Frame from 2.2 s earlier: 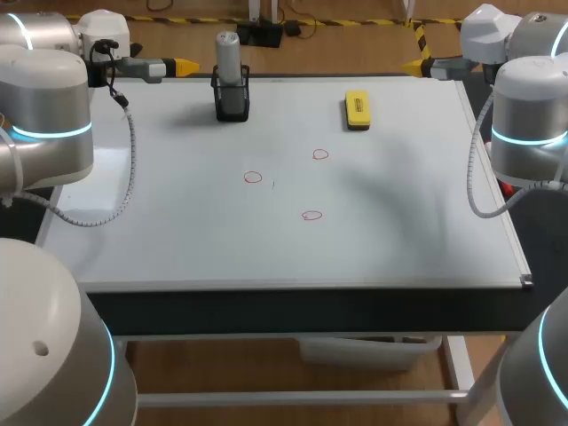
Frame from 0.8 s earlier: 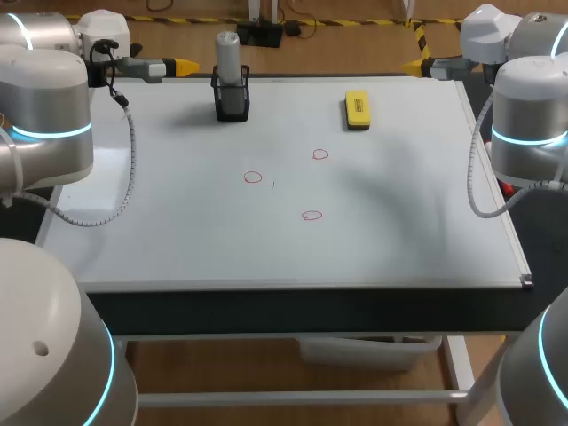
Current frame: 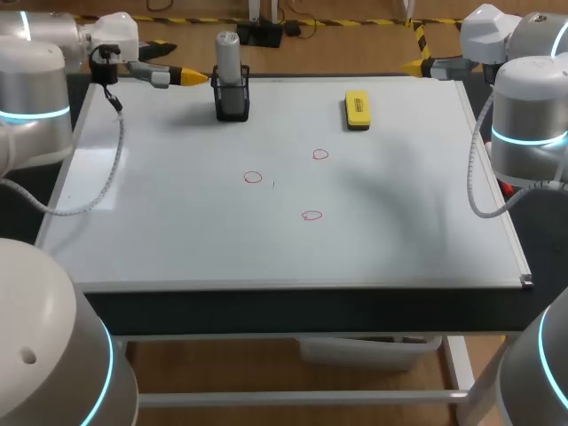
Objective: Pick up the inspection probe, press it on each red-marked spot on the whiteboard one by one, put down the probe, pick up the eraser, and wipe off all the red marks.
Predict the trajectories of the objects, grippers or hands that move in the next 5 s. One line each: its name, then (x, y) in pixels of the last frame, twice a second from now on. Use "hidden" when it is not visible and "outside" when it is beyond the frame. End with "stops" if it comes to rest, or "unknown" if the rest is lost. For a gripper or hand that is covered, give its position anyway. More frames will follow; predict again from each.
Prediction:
grey inspection probe: (231, 73) (231, 73) (231, 73) (231, 73) (231, 73) (231, 73) (231, 70) (230, 63) (225, 47) (224, 35) (205, 30)
robot's left gripper: (189, 60) (202, 55) (211, 53) (227, 52) (240, 49) (241, 48) (243, 49) (240, 42) (235, 24) (233, 7) (214, 3)

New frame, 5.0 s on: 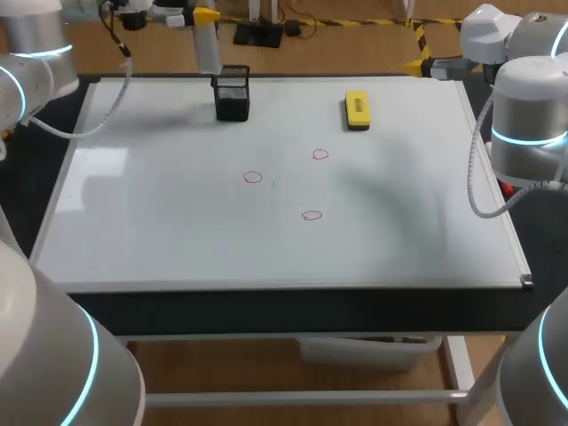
grey inspection probe: (205, 30) (178, 48) (161, 76) (156, 86) (154, 89) (155, 90) stops
robot's left gripper: (214, 3) (186, 26) (169, 56) (165, 65) stops
robot's right gripper: (430, 48) (430, 48) (430, 48) (430, 48) (430, 48) (430, 48) (416, 53) (408, 60) (391, 66) (379, 70) (377, 71)

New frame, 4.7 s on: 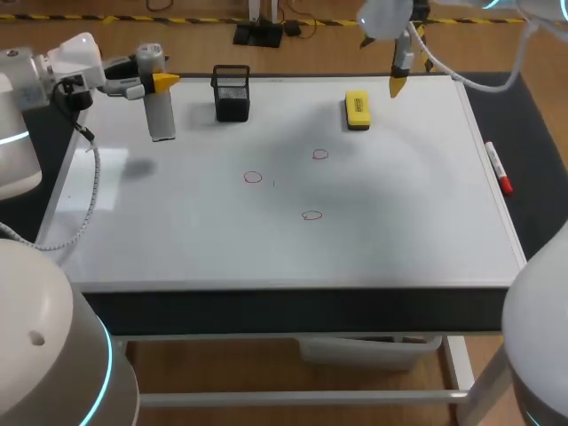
yellow whiteboard eraser: (358, 110) (358, 110) (358, 110) (358, 110) (358, 110) (358, 110) (358, 110) (358, 110) (356, 105) (370, 97) (399, 99)
robot's right gripper: (378, 71) (376, 71) (373, 79) (372, 90) (372, 100) (365, 103) (362, 106) (361, 108) (358, 106) (370, 95) (403, 101)

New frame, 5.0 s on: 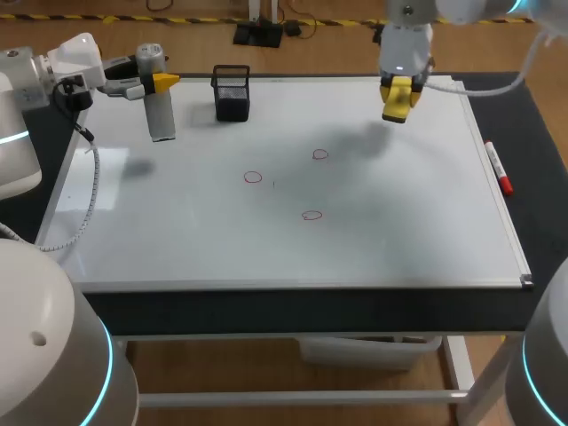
grey inspection probe: (157, 93) (157, 93) (157, 93) (157, 93) (157, 93) (177, 106) (217, 122) (230, 127) (242, 131) (246, 135) (247, 138)
yellow whiteboard eraser: (399, 99) (428, 116) (441, 138) stops
robot's left gripper: (165, 67) (165, 67) (165, 67) (165, 67) (165, 67) (186, 81) (228, 98) (249, 102) (254, 109) (256, 113) (258, 117)
robot's right gripper: (403, 101) (432, 118) (444, 137) stops

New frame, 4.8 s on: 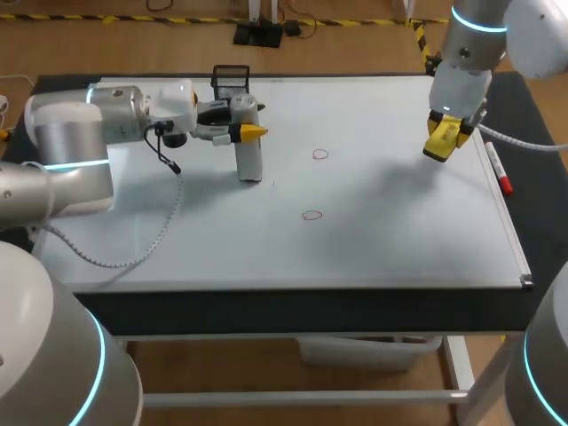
grey inspection probe: (247, 138) (246, 138) (246, 138) (237, 132) (217, 116) (177, 112) (146, 110) (126, 110) (117, 110) stops
yellow whiteboard eraser: (445, 138) (445, 138) (445, 138) (445, 138) (445, 138) (445, 138) (445, 138) (445, 138) (441, 137) (423, 137) (372, 143)
robot's left gripper: (258, 116) (258, 117) (257, 117) (255, 112) (226, 93) (184, 88) (152, 84) (133, 85) (124, 85) stops
robot's right gripper: (447, 137) (447, 137) (447, 137) (447, 137) (448, 137) (448, 137) (447, 137) (447, 137) (447, 137) (426, 137) (369, 141)

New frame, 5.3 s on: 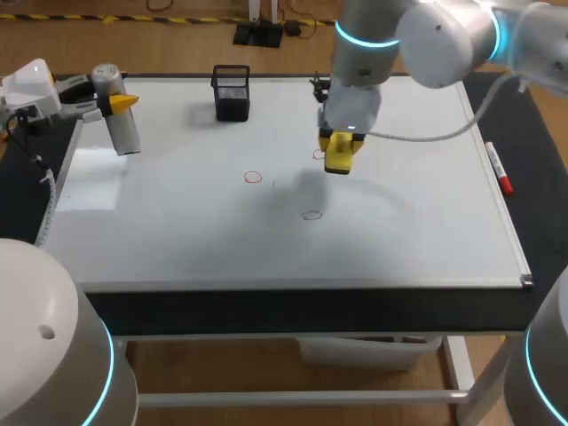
yellow whiteboard eraser: (340, 151) (294, 159) (275, 166) (255, 173) (236, 180) (242, 184) (256, 181) (254, 171) (253, 162) (249, 159) (243, 168)
robot's right gripper: (339, 148) (292, 156) (256, 167) (240, 172) (236, 176) (243, 179) (257, 178) (272, 177) (267, 158) (238, 160) (231, 168)

